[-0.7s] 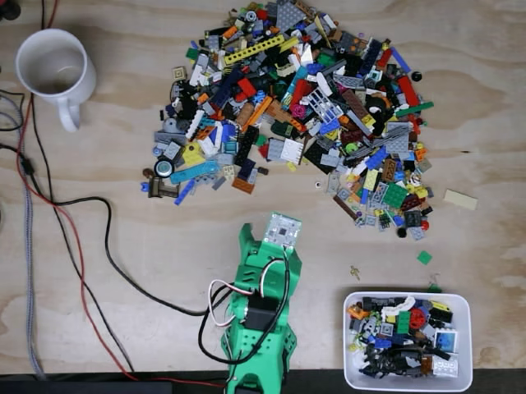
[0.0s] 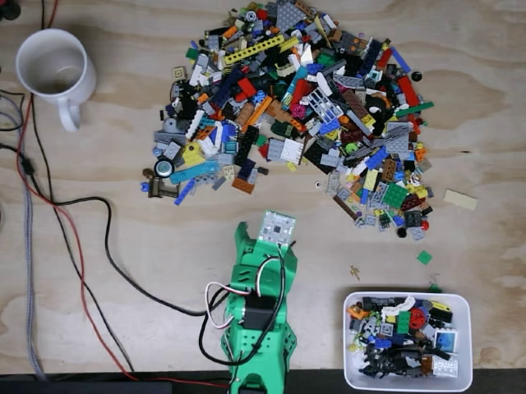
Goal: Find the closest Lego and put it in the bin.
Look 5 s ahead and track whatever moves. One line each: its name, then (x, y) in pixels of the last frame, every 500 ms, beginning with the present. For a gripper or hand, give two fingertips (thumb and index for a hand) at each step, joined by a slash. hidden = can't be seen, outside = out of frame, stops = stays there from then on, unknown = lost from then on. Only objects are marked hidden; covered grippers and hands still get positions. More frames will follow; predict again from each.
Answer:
brown Lego plate: (242, 185) hidden hidden hidden hidden hidden hidden hidden hidden hidden (393, 346)
human hand: outside outside outside (13, 384)/(25, 372) (21, 376)/(36, 364) (25, 376)/(39, 364) (24, 382)/(36, 368) outside outside outside outside
gripper: (263, 241)/(284, 248) (238, 232)/(258, 241) (243, 216)/(263, 228) (246, 205)/(264, 216) (245, 197)/(262, 207) (252, 195)/(268, 204) (251, 194)/(265, 202) (279, 184)/(292, 195) (373, 240)/(381, 257) (398, 338)/(400, 359) (407, 293)/(412, 313)

